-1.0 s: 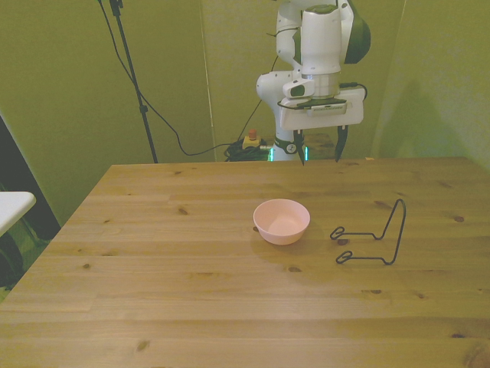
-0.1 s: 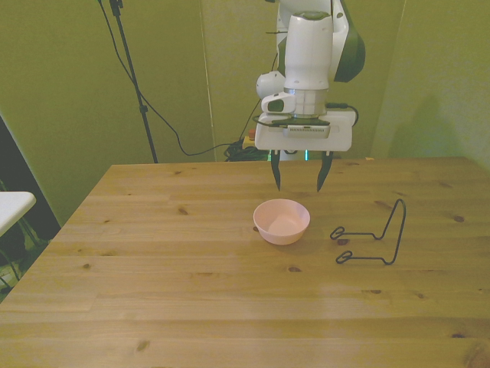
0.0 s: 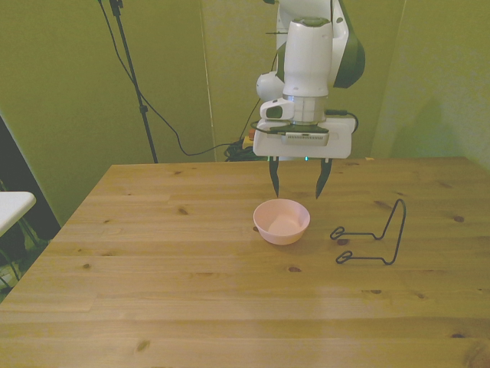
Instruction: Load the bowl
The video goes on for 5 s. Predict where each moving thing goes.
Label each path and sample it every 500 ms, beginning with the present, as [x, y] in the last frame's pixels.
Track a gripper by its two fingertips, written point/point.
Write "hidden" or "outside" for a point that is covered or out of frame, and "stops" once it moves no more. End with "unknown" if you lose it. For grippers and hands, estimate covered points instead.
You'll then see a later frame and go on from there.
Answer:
pink bowl: [282, 222] [282, 222] [282, 222] [275, 222] [264, 220] [266, 205] [297, 180] [367, 210] [369, 213] [372, 219] [376, 224]
gripper: [279, 191]/[315, 193] [278, 213]/[313, 215] [278, 220]/[312, 223] [282, 223]/[303, 225] [284, 223]/[289, 223] [291, 194]/[291, 194] [322, 168]/[322, 168] [388, 192]/[388, 192] [390, 194]/[390, 194] [391, 200]/[391, 200] [393, 204]/[393, 204]

